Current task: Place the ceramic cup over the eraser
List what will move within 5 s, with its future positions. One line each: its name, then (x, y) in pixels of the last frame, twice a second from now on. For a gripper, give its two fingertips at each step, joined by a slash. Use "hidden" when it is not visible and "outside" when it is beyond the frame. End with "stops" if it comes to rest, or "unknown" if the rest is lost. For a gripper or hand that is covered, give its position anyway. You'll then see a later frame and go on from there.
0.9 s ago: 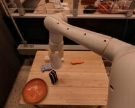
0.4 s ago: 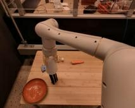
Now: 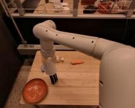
white ceramic cup: (50, 66) (50, 68) (50, 70) (50, 71) (50, 73) (51, 73) (51, 74) (51, 75) (52, 76) (52, 76) (52, 77)
robot's right gripper: (52, 65)/(50, 66) (52, 67)/(49, 68) (51, 69)/(49, 69) (52, 70)/(49, 71) (52, 72)/(50, 72) (53, 72)/(50, 73) (53, 73)/(51, 74) (53, 73)/(51, 74) (53, 74)/(51, 75) (55, 74)/(51, 76) (56, 75)/(49, 77)

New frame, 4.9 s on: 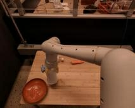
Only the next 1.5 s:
white ceramic cup: (52, 77) (53, 77) (54, 77) (55, 78)
robot's right gripper: (55, 75)/(50, 77) (58, 75)/(48, 78) (59, 75)/(47, 79) (60, 75)/(47, 79)

